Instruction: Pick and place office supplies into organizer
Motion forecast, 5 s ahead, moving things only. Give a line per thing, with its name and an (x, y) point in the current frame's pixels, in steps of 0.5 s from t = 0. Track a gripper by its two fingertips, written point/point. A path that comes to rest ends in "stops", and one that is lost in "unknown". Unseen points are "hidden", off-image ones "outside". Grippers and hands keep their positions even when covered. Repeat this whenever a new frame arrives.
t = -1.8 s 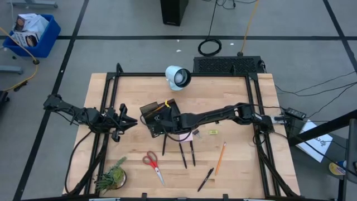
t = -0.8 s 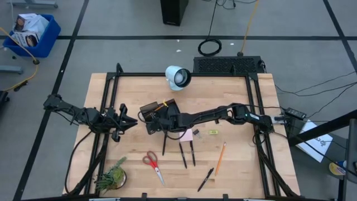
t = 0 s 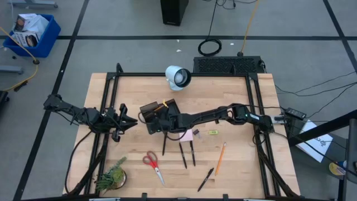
robot's right gripper: (152, 122)/(161, 119) (171, 127)/(182, 127) (191, 121)/(199, 130) (200, 126)/(204, 135) (213, 117)/(215, 124) (213, 115)/(217, 125) (214, 116)/(218, 126) (214, 117)/(217, 126) (216, 119)/(218, 125) (216, 119)/(218, 124) (212, 118)/(214, 123)

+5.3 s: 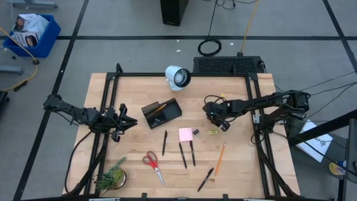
robot's right gripper: (206, 117)/(209, 121) (199, 119)/(203, 122) (187, 124)/(192, 125) (171, 124)/(176, 124) (160, 127)/(165, 125) (156, 122)/(161, 121) (157, 124)/(165, 122) (173, 125)/(182, 126) (185, 132)/(194, 129) (174, 127)/(183, 122) (173, 125)/(181, 118)

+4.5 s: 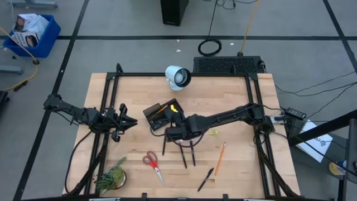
robot's right gripper: (174, 127)/(183, 122) (173, 125)/(181, 118) (181, 126)/(186, 119) (191, 126)/(196, 122) (190, 127)/(196, 123) (191, 132)/(198, 127) stops

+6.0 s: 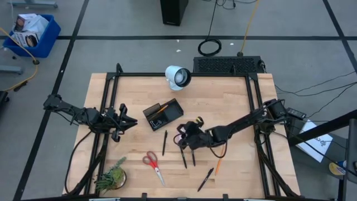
small dark gray block: hidden (166, 123) (161, 120) (159, 119) (158, 120) stops
robot's right gripper: (177, 129)/(181, 125) (164, 125)/(167, 121) (157, 119)/(160, 115) (157, 117)/(160, 113) (157, 118)/(160, 114) (156, 120)/(161, 114) (168, 131)/(172, 124) (187, 146)/(190, 139) (204, 153)/(206, 145) (214, 147)/(214, 140) (216, 136)/(216, 131)

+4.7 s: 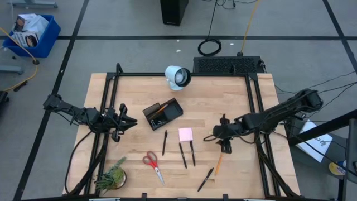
yellow-green eraser: hidden (213, 132) (213, 132) hidden hidden hidden hidden hidden (168, 132) (166, 128) (162, 121)
robot's right gripper: (215, 143)/(215, 137) (214, 133)/(214, 128) (211, 134)/(211, 129) (212, 134)/(211, 129) (210, 132)/(210, 130) (208, 135)/(208, 133) (196, 137)/(196, 136) (185, 134)/(185, 132) (175, 132)/(175, 130) (162, 126)/(163, 124) (159, 122)/(160, 120)

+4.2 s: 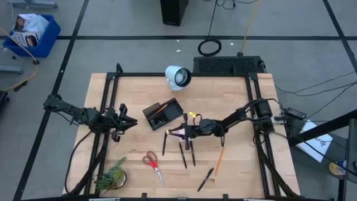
yellow-green eraser: (168, 132) (164, 125) (160, 118) (159, 118) (158, 124) (157, 125) (157, 125) (157, 125) (157, 125) (156, 125) (154, 124)
robot's right gripper: (169, 133)/(169, 131) (160, 124)/(160, 122) (159, 119)/(160, 117) (159, 120)/(160, 117) (159, 121)/(161, 115) (158, 130)/(159, 123) (159, 134)/(160, 131) (158, 131)/(158, 131) (159, 130)/(159, 130) (155, 131)/(155, 131) (153, 128)/(153, 128)

